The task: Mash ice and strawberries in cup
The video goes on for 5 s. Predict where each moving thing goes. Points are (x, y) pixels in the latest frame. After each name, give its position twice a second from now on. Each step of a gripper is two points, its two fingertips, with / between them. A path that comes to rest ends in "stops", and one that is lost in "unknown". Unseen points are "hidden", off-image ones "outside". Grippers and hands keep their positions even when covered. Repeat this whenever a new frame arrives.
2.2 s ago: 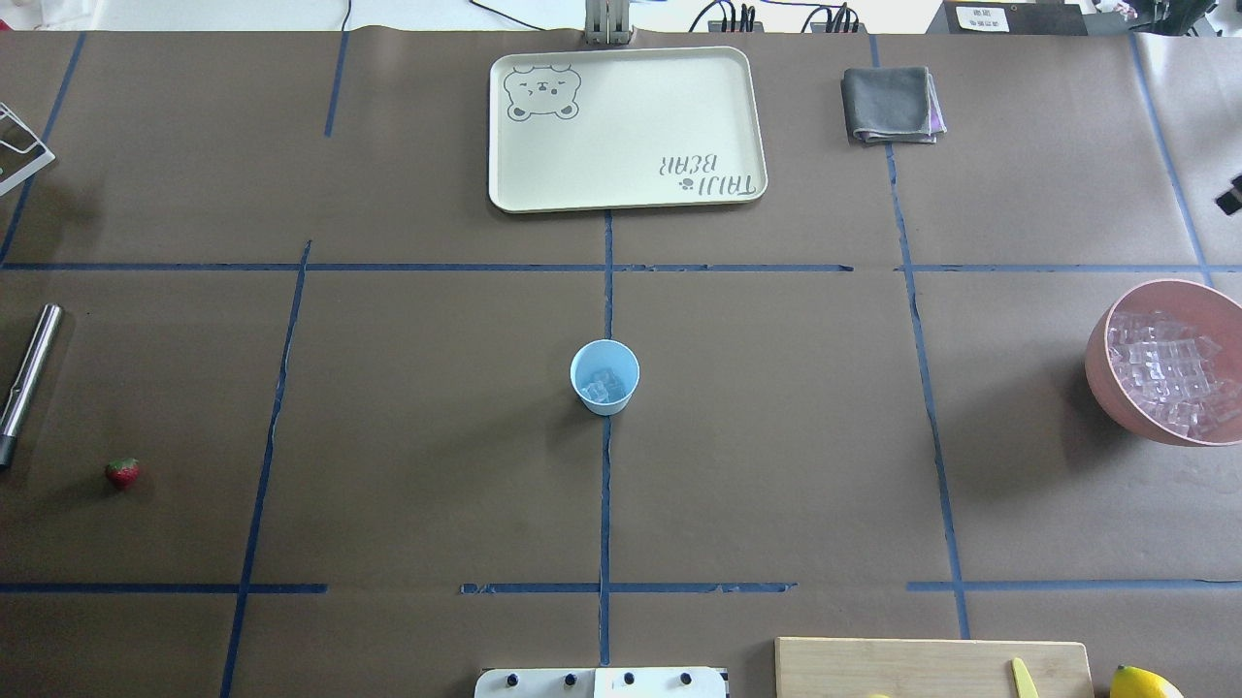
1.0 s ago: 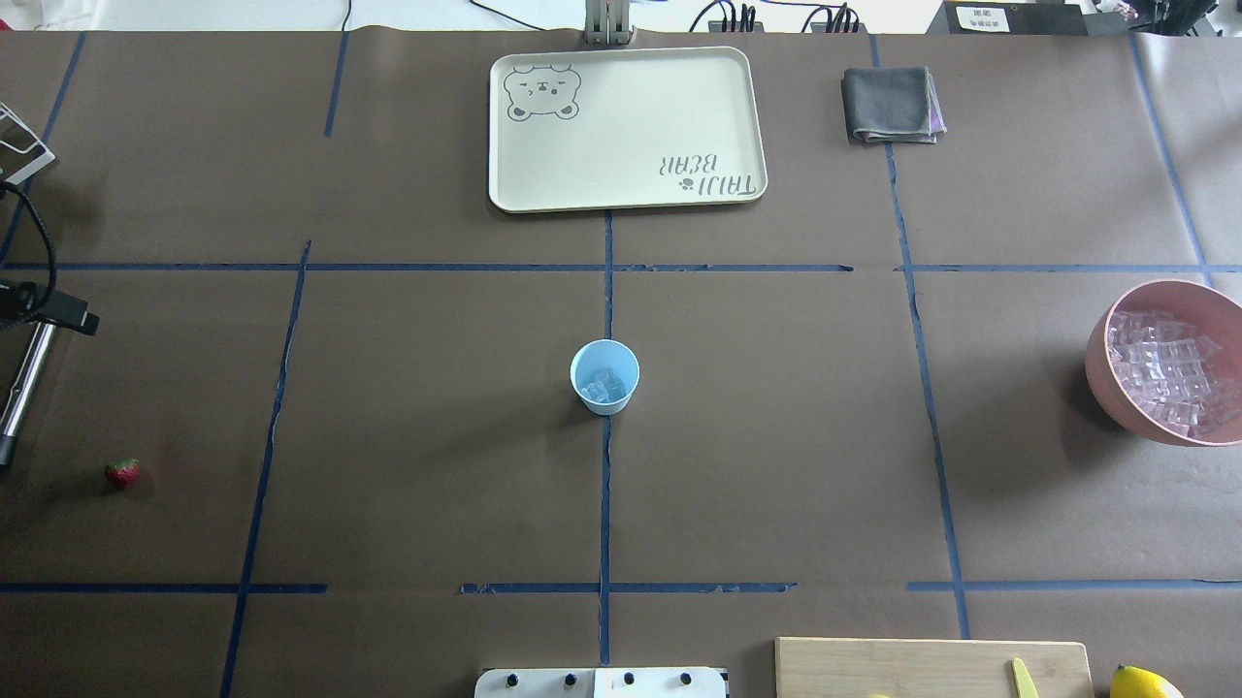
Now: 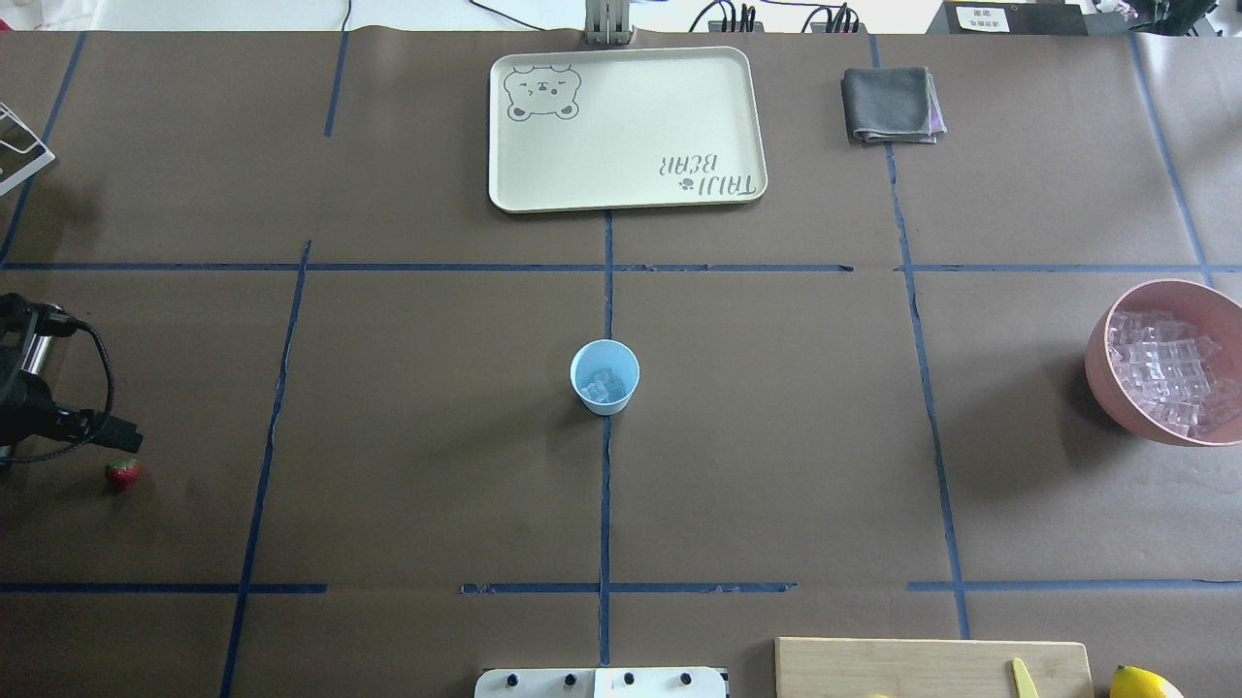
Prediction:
red strawberry: (124, 473) (124, 473) (124, 473) hidden hidden hidden hidden (476, 330) hidden hidden hidden
robot's left gripper: (75, 429)/(142, 441) (95, 459)/(162, 469) (101, 467)/(167, 477) (126, 472)/(154, 476) (151, 443)/(174, 447) (243, 364)/(264, 369) (364, 300)/(389, 304) (463, 323)/(491, 324) (551, 346)/(580, 343) (597, 353)/(624, 348) (585, 362)/(636, 354)

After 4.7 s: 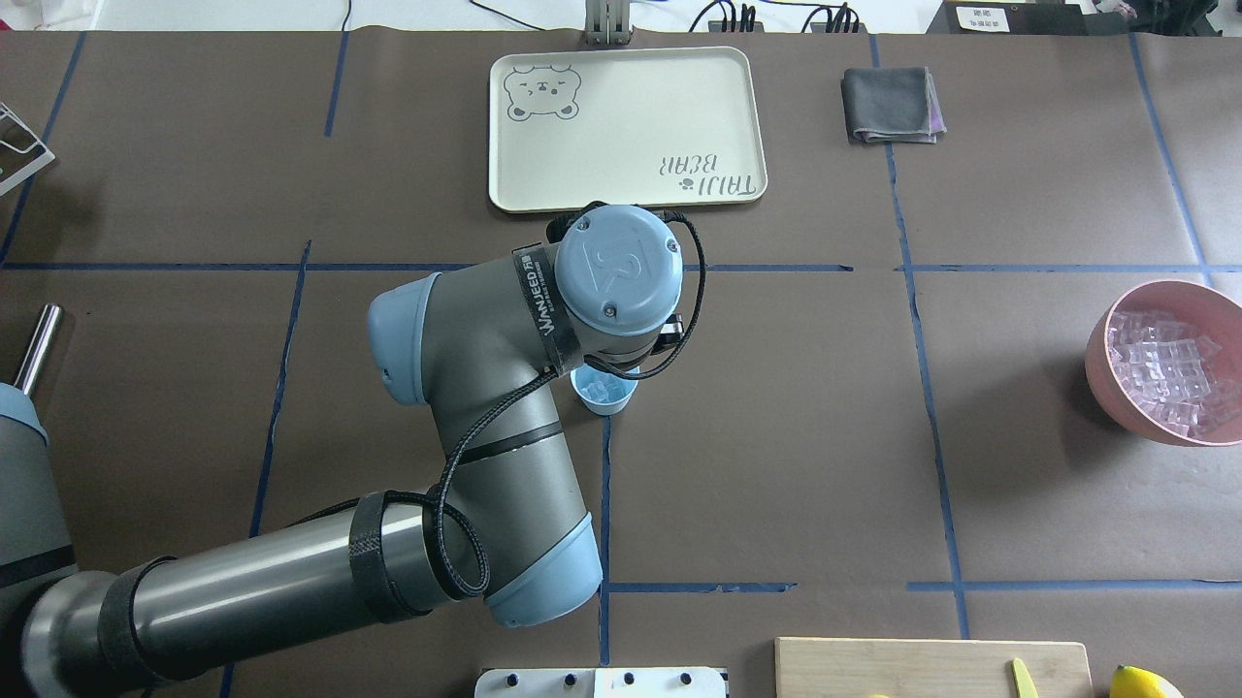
steel muddler with black tip: (27, 384) (27, 384) hidden (27, 384) (27, 384) (27, 384) (27, 384) (27, 384) (27, 384) (62, 347) (114, 291)
robot's left gripper: (597, 359)/(625, 355) (564, 364)/(642, 356) (399, 323)/(482, 329) (158, 257)/(243, 271) outside/(22, 291) outside outside/(40, 336) (6, 348)/(68, 355) (30, 351)/(73, 357) (56, 340)/(75, 343) (130, 263)/(147, 270)

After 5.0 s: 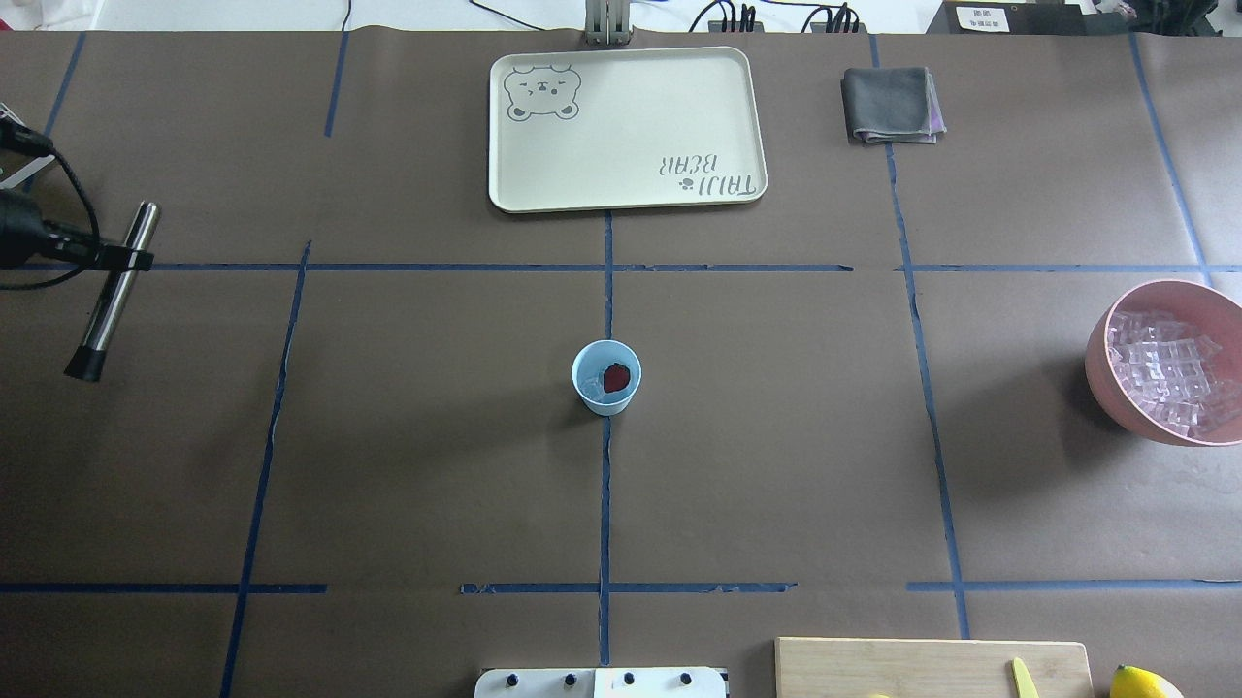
steel muddler with black tip: (115, 291) (275, 291) (435, 292) (595, 293) (628, 270) (618, 285) (615, 321) (615, 332) (618, 327) (599, 296) (570, 254)
robot's left gripper: (130, 263)/(148, 269) (307, 186)/(320, 196) (472, 182)/(485, 195) (608, 251)/(623, 271) (636, 227)/(653, 249) (623, 245)/(639, 267) (621, 286)/(636, 308) (622, 302)/(637, 324) (623, 298)/(638, 320) (627, 255)/(644, 278) (600, 201)/(620, 222)

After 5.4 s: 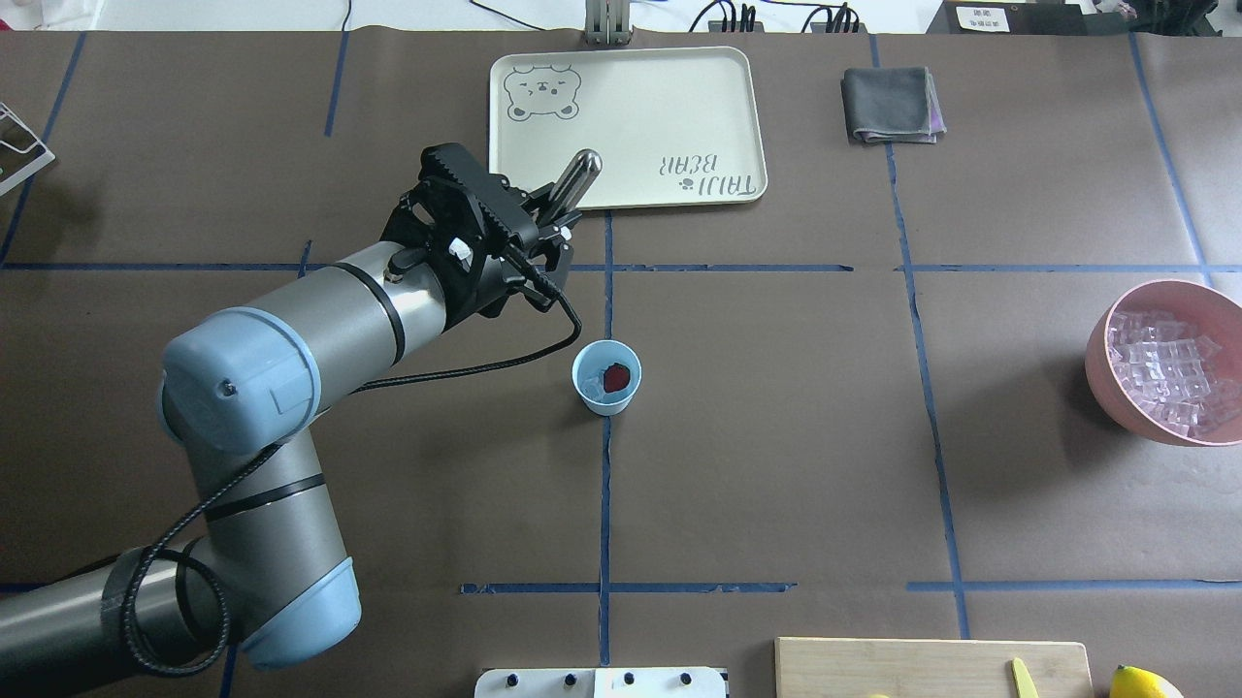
steel muddler with black tip: (545, 219) (460, 240) (247, 218) (105, 219) (0, 229) hidden (2, 336) (18, 357) stops
robot's left gripper: (554, 191)/(574, 212) (458, 220)/(474, 244) (277, 197)/(295, 218) (73, 181)/(98, 193) outside/(6, 271) outside/(6, 297) (11, 322)/(32, 322) (20, 325)/(51, 326) (8, 313)/(73, 318) outside outside

